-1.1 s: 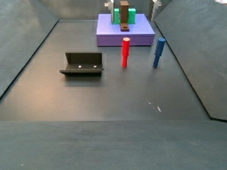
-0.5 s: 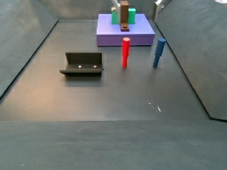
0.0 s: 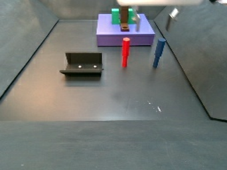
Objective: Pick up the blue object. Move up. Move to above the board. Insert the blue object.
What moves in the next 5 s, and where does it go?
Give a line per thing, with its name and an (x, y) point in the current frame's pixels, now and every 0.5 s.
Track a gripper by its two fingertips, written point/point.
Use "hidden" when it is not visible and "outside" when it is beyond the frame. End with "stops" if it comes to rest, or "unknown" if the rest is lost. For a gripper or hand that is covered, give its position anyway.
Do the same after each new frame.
blue peg: (159, 53) (159, 53) (159, 53) (160, 53) (163, 52) (163, 52) (162, 51) (163, 46) (169, 27) (181, 0) hidden
gripper: (138, 30)/(166, 31) (154, 36)/(181, 38) (147, 42)/(174, 43) (149, 46)/(176, 46) (156, 48)/(168, 48) (155, 47)/(167, 47) (156, 46)/(168, 46) (154, 46)/(165, 46) (158, 24)/(171, 24) outside outside

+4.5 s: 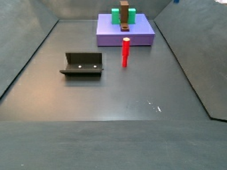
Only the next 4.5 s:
blue peg: (181, 0) hidden hidden hidden hidden (121, 0) (121, 1) (121, 3) (122, 6) (122, 9)
gripper: outside outside outside outside outside outside outside outside outside (117, 4)/(125, 4)

